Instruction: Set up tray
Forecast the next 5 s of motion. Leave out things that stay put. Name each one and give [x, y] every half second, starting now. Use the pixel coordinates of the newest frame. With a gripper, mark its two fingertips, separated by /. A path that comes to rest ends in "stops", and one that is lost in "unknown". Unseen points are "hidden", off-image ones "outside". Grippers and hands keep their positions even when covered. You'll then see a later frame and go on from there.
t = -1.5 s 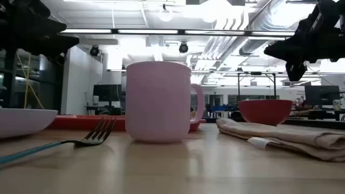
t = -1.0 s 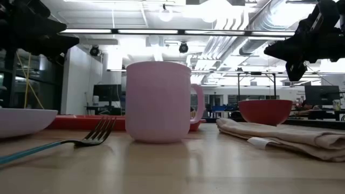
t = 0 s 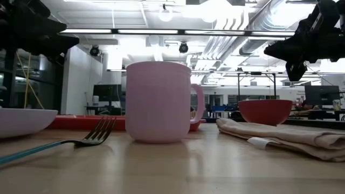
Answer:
robot's left gripper: [77, 36]/[63, 21] [77, 36]/[63, 21] [77, 37]/[64, 18] [77, 18]/outside [84, 22]/outside outside outside outside outside outside outside

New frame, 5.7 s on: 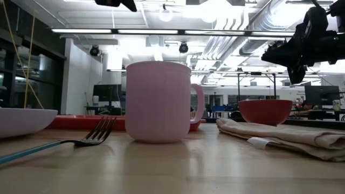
robot's left gripper: [135, 5]/outside [129, 6]/outside [134, 3]/outside [137, 14]/outside [130, 23]/[142, 6] [131, 24]/[143, 7] [135, 31]/[148, 13] [143, 42]/[156, 25] [144, 61]/[159, 48] [140, 63]/[156, 51] [139, 75]/[154, 67]

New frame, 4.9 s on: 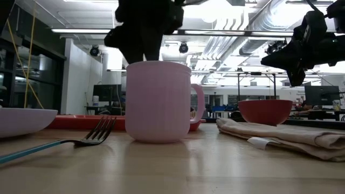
pink mug: [161, 102] [161, 102] [160, 102] [159, 102] [162, 84] [167, 42] [167, 0] [171, 18] [162, 24] [149, 31] [129, 40]
robot's left gripper: [139, 70]/[154, 61] [136, 82]/[151, 75] [137, 81]/[152, 74] [141, 79]/[148, 77] [144, 77]/[145, 77] [143, 6]/[143, 6] outside [156, 10]/[156, 10] [151, 19]/[151, 19] [134, 19]/[134, 19] [110, 26]/[110, 26]

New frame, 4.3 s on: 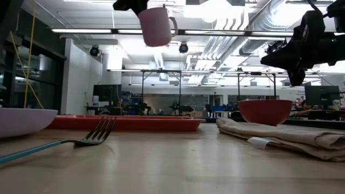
pink mug: [157, 27] [137, 36] [117, 46] [98, 58] [85, 68] [89, 80] [94, 82] [94, 94] [96, 106] [95, 108] [92, 108]
robot's left gripper: [143, 18]/[143, 18] [119, 23]/[119, 23] [101, 32]/[101, 32] [86, 44]/[87, 44] [75, 53]/[75, 53] [81, 65]/[81, 65] [85, 67]/[85, 67] [85, 80]/[85, 80] [85, 95]/[85, 95] [83, 95]/[83, 95] [81, 95]/[81, 95]

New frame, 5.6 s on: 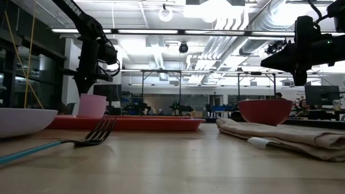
robot's left gripper: [80, 95]/[81, 95] [80, 95]/[81, 95] [80, 95]/[81, 95] [80, 95]/[81, 95] [77, 95]/[83, 96] [74, 92]/[87, 94] [74, 75]/[89, 75] [79, 53]/[94, 48] [84, 38]/[100, 31] [82, 29]/[99, 21] [90, 17]/[106, 4]

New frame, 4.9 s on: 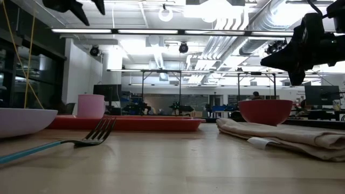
robot's left gripper: [87, 20]/[103, 8] [78, 15]/outside [12, 9]/outside [7, 31]/[14, 26] outside/[0, 53] [11, 72]/[13, 70] [9, 74]/[2, 69] outside outside outside outside

